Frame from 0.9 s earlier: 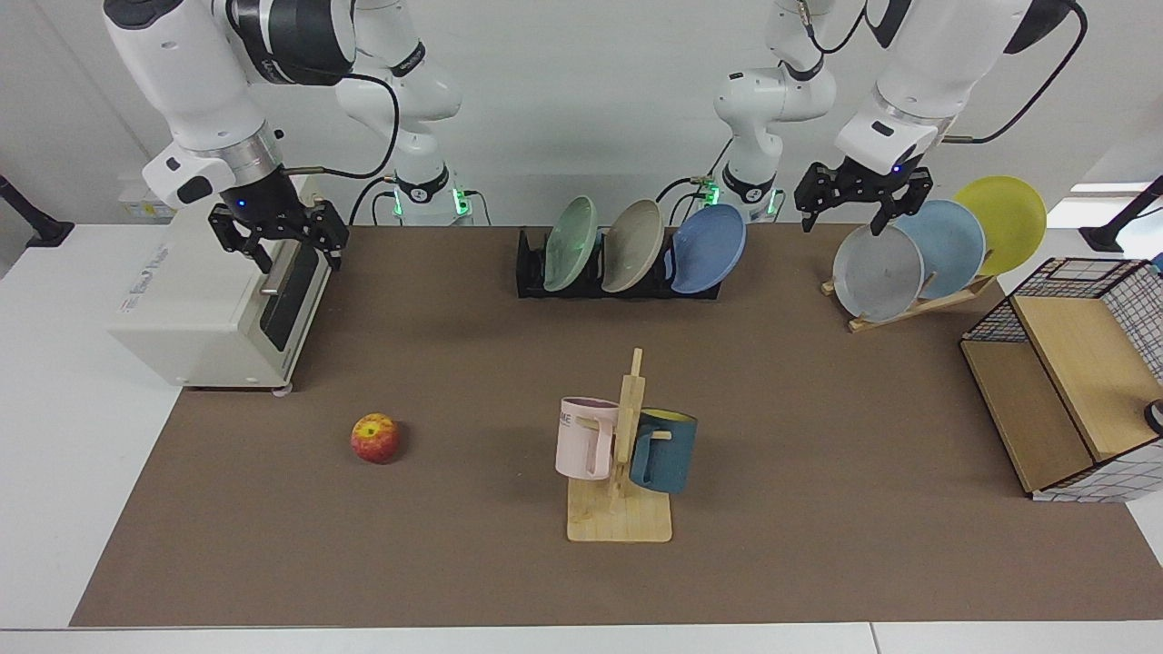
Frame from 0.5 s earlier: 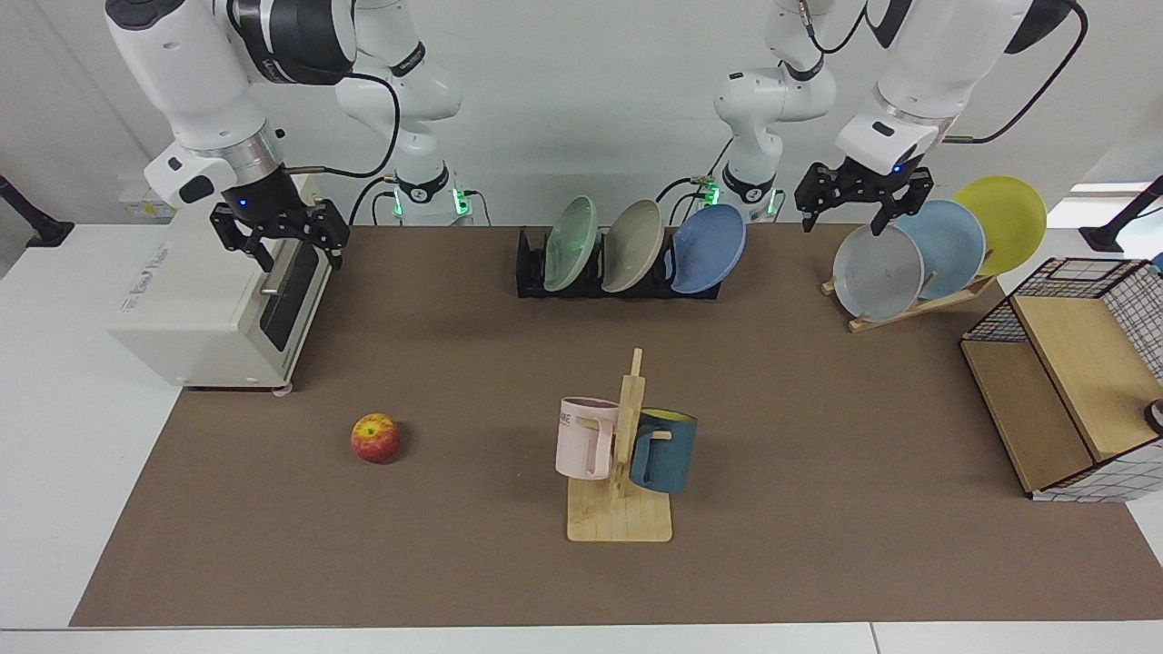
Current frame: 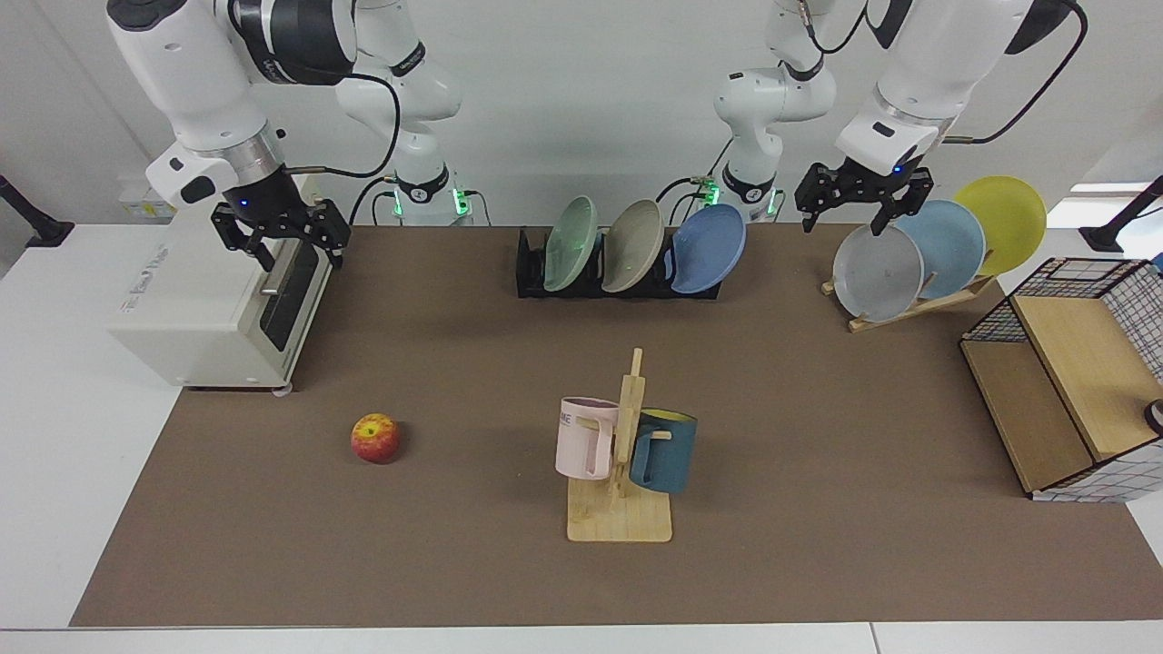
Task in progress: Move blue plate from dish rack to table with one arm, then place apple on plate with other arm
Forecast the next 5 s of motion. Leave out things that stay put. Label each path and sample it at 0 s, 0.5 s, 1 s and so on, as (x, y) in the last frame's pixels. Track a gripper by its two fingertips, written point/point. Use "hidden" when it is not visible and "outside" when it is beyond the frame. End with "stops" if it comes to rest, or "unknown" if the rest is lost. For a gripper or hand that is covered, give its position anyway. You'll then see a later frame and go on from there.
blue plate: (705, 249) (705, 249) (705, 249) (705, 249) (705, 249) (702, 247) (718, 246) (727, 283) (681, 335) (633, 340) (605, 345)
red apple: (374, 438) (374, 438) (374, 438) (374, 438) (374, 438) (374, 438) (374, 438) (374, 438) (373, 438) (370, 430) (363, 398)
robot's left gripper: (808, 230)/(872, 232) (791, 229)/(851, 232) (753, 238)/(803, 240) (718, 243)/(763, 247) (700, 237)/(745, 242) (706, 239)/(722, 240) (732, 233)/(740, 233) (755, 273)/(762, 274) (702, 343)/(708, 345) (653, 337)/(660, 339) (630, 335)/(652, 341)
robot's right gripper: (274, 269)/(338, 267) (275, 269)/(338, 267) (278, 271)/(341, 269) (296, 293)/(356, 291) (313, 338)/(371, 336) (327, 397)/(383, 395) (353, 428)/(406, 424) (352, 440)/(405, 437) (358, 448)/(399, 446) (357, 444)/(399, 442) (347, 407)/(391, 404)

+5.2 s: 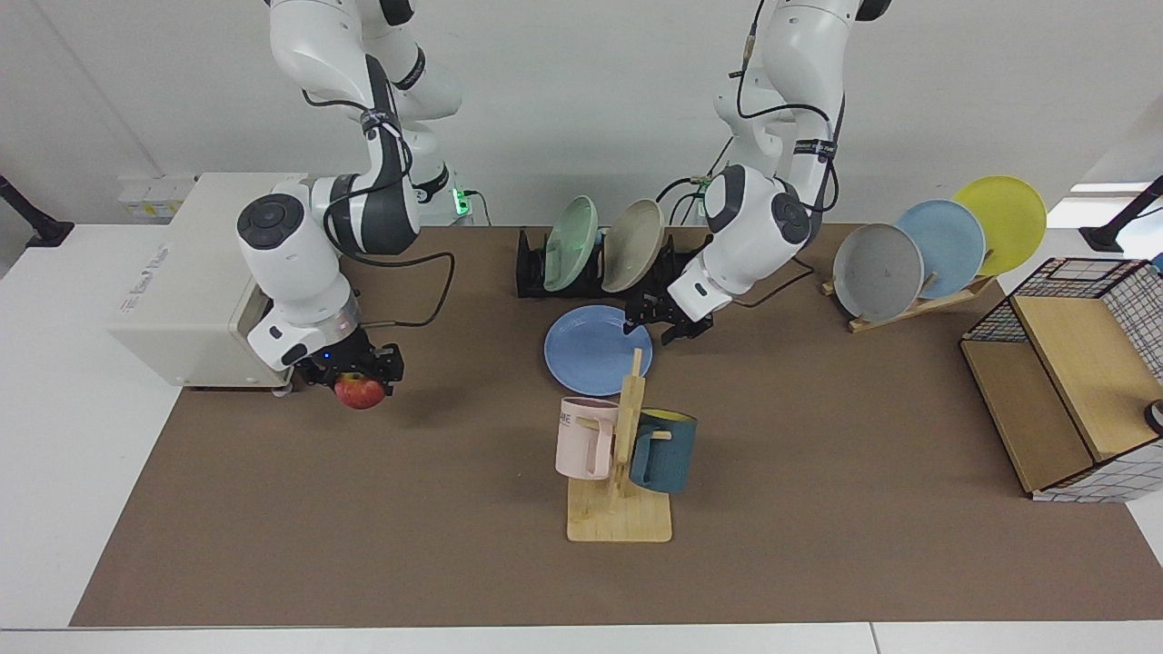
red apple: (360, 385) (399, 353) (481, 335) (555, 323) (593, 329) (596, 339) stops
robot's left gripper: (626, 332)/(659, 342) (693, 315)/(743, 325) (795, 257)/(858, 263) (827, 213)/(893, 217) (833, 219)/(898, 224) stops
robot's right gripper: (345, 394)/(389, 393) (376, 361)/(420, 362) (463, 341)/(505, 346) (538, 321)/(577, 328) (578, 338)/(615, 346) (577, 346)/(612, 355) (578, 336)/(623, 346) (524, 333)/(575, 341) (408, 348)/(464, 352) (335, 318)/(394, 320) (308, 270)/(369, 272)

